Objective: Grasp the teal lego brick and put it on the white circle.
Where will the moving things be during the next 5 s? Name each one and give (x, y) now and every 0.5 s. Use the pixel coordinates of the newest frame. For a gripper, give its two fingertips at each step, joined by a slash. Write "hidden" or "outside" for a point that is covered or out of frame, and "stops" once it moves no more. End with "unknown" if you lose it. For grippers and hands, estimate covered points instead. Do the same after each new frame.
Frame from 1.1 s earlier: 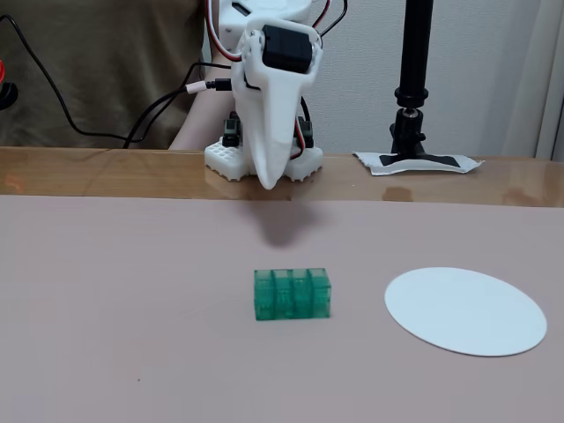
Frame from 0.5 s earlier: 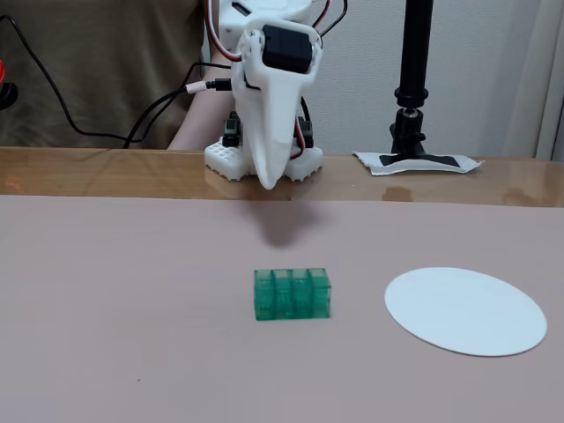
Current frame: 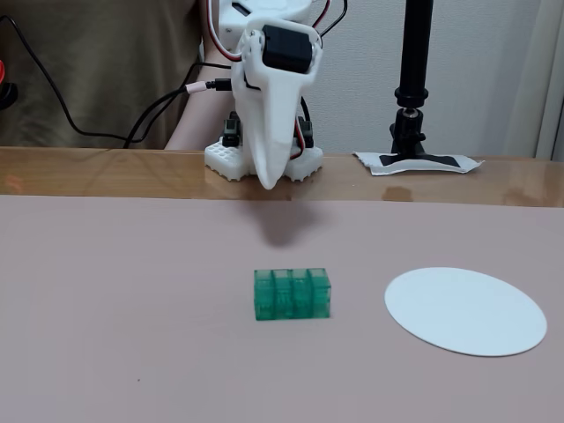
teal lego brick: (292, 294) (292, 294) (292, 294) (292, 294) (292, 294) (292, 294) (288, 287) (302, 236) (440, 196) (479, 252) (457, 279)
white robot gripper: (266, 183)/(269, 189) (266, 183)/(269, 189) (252, 181)/(255, 185) (273, 135)/(278, 138) (272, 199)/(294, 220) (271, 263)/(311, 301) (272, 281)/(295, 313) (285, 236)/(308, 262) (418, 198)/(461, 219) (459, 253)/(503, 276) (436, 275)/(497, 306)

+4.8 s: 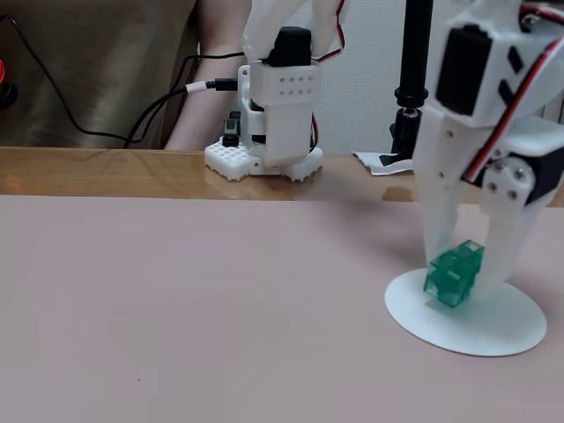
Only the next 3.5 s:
white robot gripper: (436, 275)/(477, 299) (446, 254)/(522, 287) (485, 172)/(544, 180) outside outside (275, 82)/(280, 83) (275, 134)/(280, 137) (273, 181)/(276, 184)

